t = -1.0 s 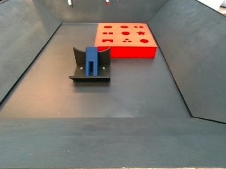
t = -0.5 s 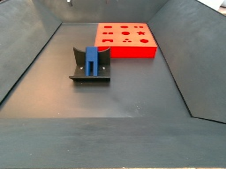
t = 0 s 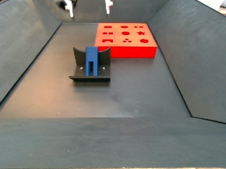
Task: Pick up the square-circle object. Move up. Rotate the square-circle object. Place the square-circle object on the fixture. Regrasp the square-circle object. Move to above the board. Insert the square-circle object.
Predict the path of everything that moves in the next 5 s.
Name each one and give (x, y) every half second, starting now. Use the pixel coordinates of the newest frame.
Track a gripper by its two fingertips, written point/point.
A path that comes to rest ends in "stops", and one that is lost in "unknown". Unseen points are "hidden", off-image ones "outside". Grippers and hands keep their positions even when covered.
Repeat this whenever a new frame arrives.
blue two-pronged square-circle peg: (92, 61) (92, 61) (92, 60) (92, 60) (91, 57) (88, 37) (86, 18) hidden hidden hidden hidden
gripper: (76, 18)/(107, 16) (79, 40)/(107, 38) (81, 55)/(106, 53) (80, 57)/(105, 55) (86, 54)/(97, 53) (82, 34)/(95, 33) (79, 12)/(93, 11) outside outside outside outside

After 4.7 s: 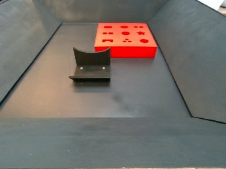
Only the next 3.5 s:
blue two-pronged square-circle peg: hidden hidden hidden hidden (131, 6) (138, 11) (140, 14) (142, 17)
gripper: outside outside outside outside (126, 2)/(135, 2) (133, 8)/(141, 8) (136, 13)/(145, 12) (137, 14)/(145, 14)

